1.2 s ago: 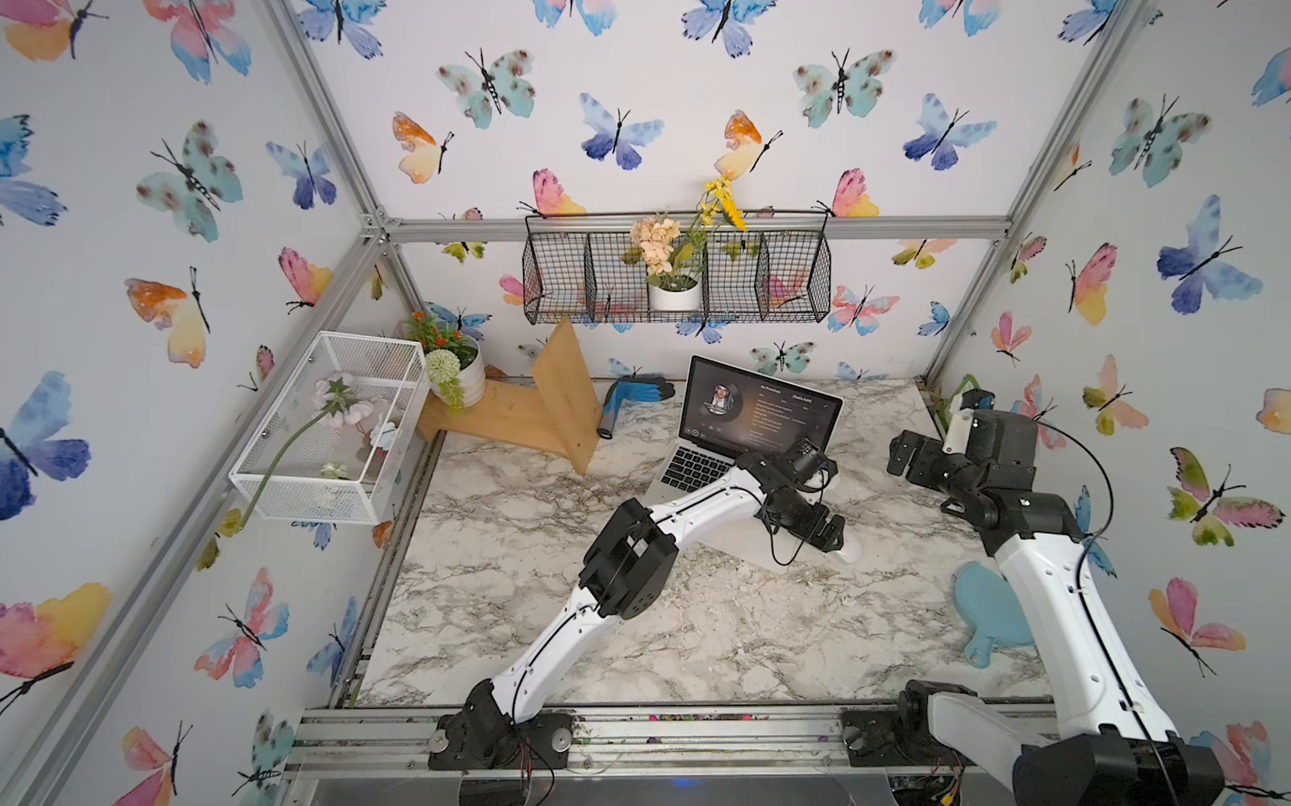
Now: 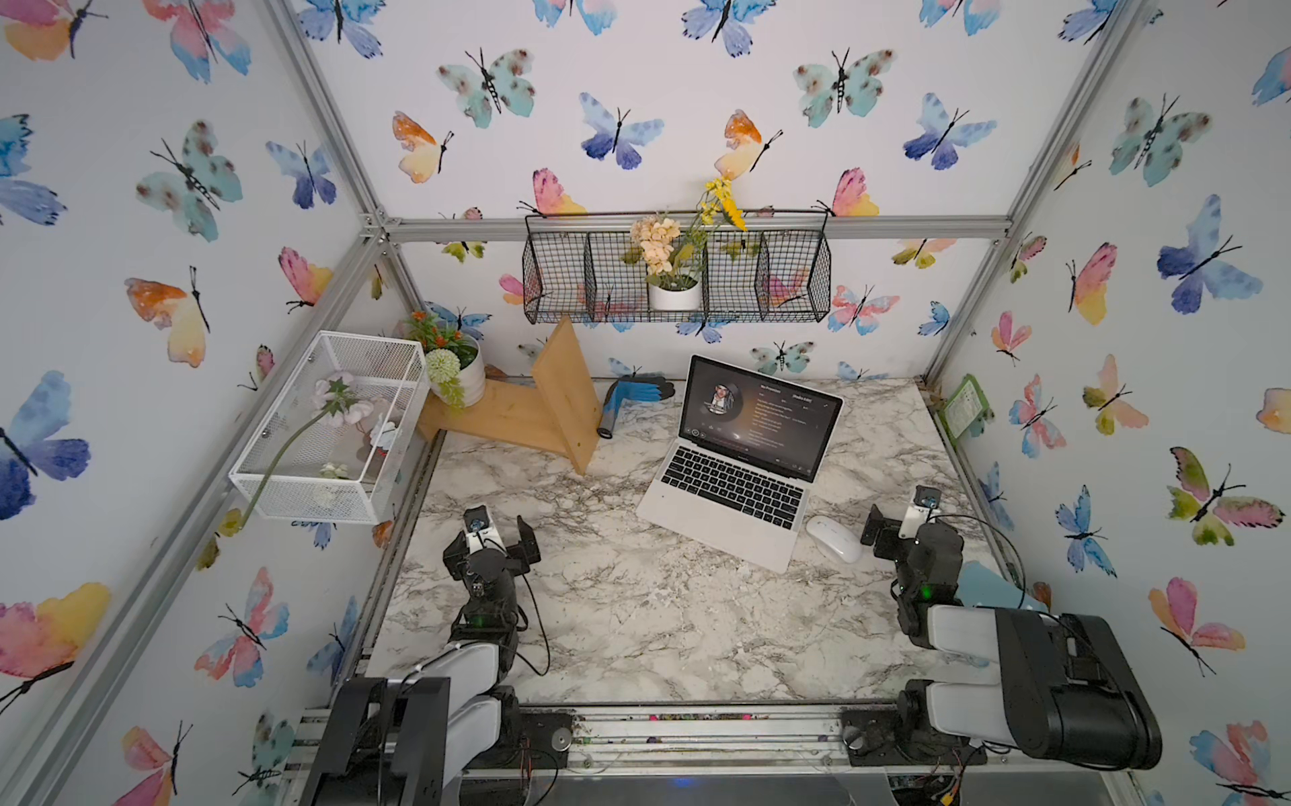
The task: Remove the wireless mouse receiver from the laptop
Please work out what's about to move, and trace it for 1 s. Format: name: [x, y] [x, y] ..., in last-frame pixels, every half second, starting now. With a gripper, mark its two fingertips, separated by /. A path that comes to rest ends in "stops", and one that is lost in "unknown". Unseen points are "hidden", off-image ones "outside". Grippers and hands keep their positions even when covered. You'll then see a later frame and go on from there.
robot's left gripper: [466, 533]/[520, 519] [493, 491]/[544, 487] [495, 498]/[546, 494]
robot's right gripper: [875, 507]/[930, 517] [869, 493]/[924, 498] [848, 485]/[899, 486]

